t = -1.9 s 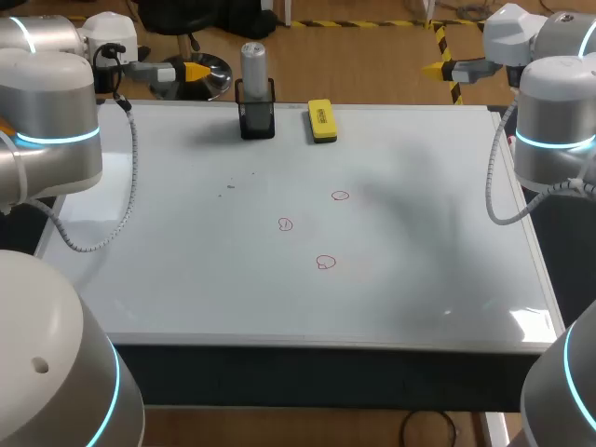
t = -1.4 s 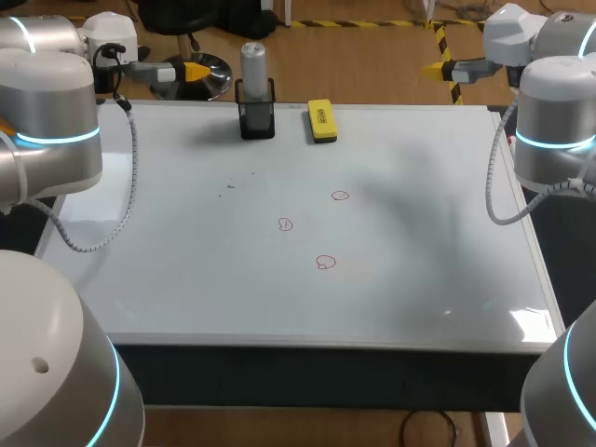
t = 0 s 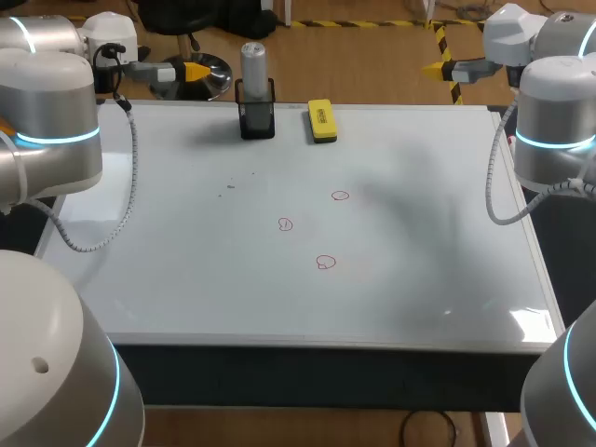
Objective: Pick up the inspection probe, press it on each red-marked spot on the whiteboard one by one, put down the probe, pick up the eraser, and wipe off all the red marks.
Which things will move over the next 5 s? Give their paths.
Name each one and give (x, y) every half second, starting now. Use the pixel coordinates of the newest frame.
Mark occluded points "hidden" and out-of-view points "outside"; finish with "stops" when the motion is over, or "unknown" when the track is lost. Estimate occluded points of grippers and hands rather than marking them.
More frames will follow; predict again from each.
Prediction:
robot's left gripper: (175, 59) (174, 51) (176, 47) (201, 49) (218, 55) (236, 60) (252, 69) (259, 74) (266, 75) (267, 74) (265, 64)

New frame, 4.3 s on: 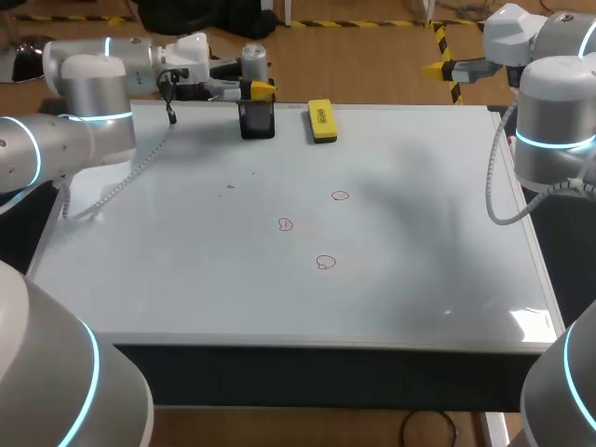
silver inspection probe: (256, 88) (256, 85) (253, 66) (249, 44) (227, 44) (197, 56) (177, 80) (174, 89) stops
robot's left gripper: (267, 74) (266, 71) (262, 51) (260, 24) (240, 10) (207, 36) (182, 58) (183, 68) stops
robot's right gripper: (452, 50) (452, 50) (452, 50) (452, 50) (452, 50) (452, 50) (452, 50) (452, 50) (452, 50) (434, 44) (416, 39)

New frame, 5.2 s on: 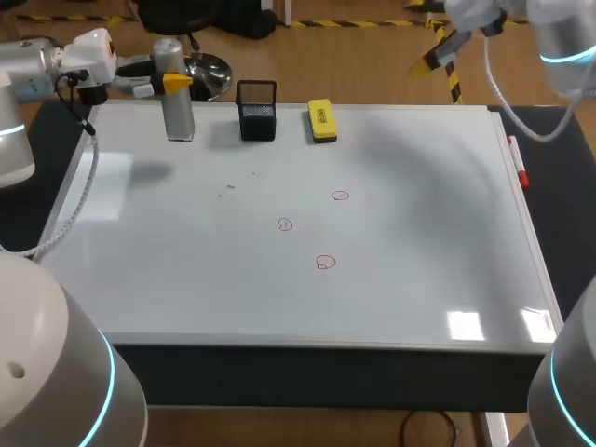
robot's right gripper: (407, 43) (392, 51) (374, 58) (358, 60) (349, 66) (348, 66) (336, 76) (328, 89) (321, 102) (322, 111) (324, 120)

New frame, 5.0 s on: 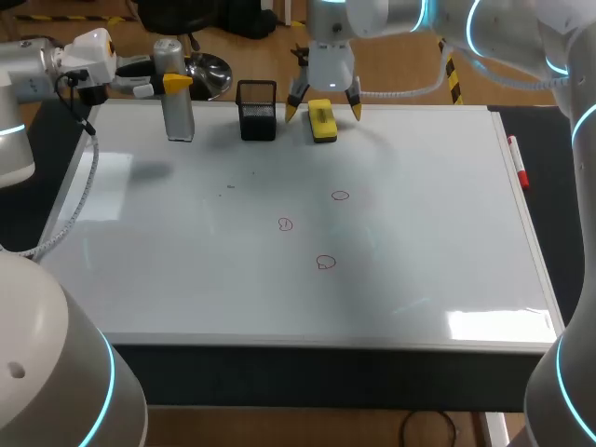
yellow whiteboard eraser: (322, 121) (322, 121) (322, 121) (323, 121) (336, 122) (352, 124) (372, 127) (400, 134) (428, 140) (443, 143) (450, 129)
robot's right gripper: (324, 120) (327, 121) (323, 121) (324, 122) (327, 125) (345, 123) (376, 128) (407, 134) (432, 141) (448, 143) (455, 130)

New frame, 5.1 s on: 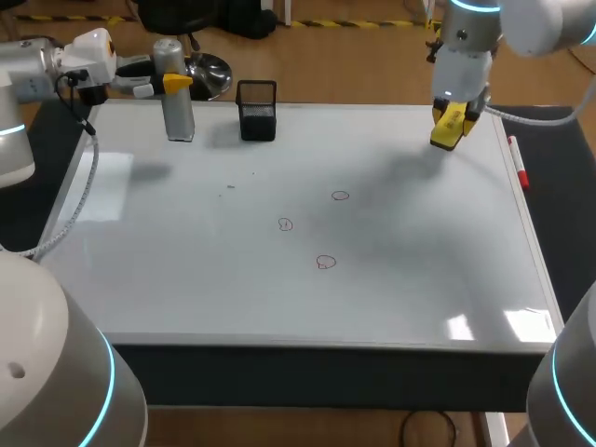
silver inspection probe: (174, 90) (174, 90) (174, 90) (179, 94) (202, 113) (225, 131) (243, 149) (259, 164) (274, 176) (282, 181) (284, 182)
robot's left gripper: (183, 68) (183, 68) (183, 68) (183, 68) (202, 81) (234, 104) (255, 130) (271, 140) (287, 156) (295, 161) (296, 163)

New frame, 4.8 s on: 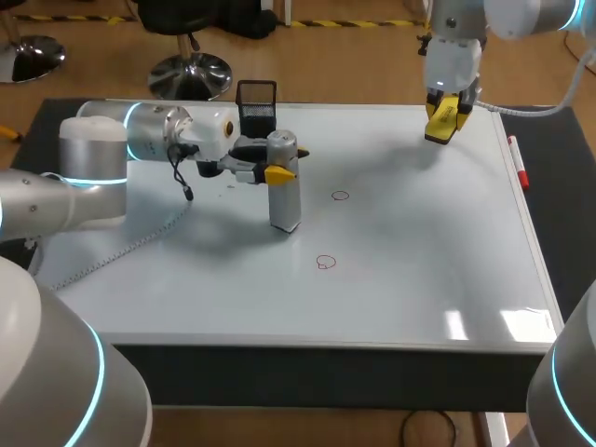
silver inspection probe: (284, 182) (284, 182) (284, 183) (284, 184) (283, 186) (278, 173) (251, 143) (220, 121) (195, 110) (180, 102) (180, 102)
yellow whiteboard eraser: (445, 120) (445, 120) (445, 120) (445, 120) (445, 120) (445, 120) (445, 120) (445, 120) (445, 120) (437, 124) (416, 132)
robot's left gripper: (296, 161) (296, 163) (296, 165) (297, 168) (295, 170) (293, 159) (264, 123) (216, 92) (191, 82) stops
robot's right gripper: (448, 121) (448, 121) (448, 121) (448, 121) (448, 121) (448, 121) (448, 121) (448, 121) (448, 121) (448, 121) (436, 125)

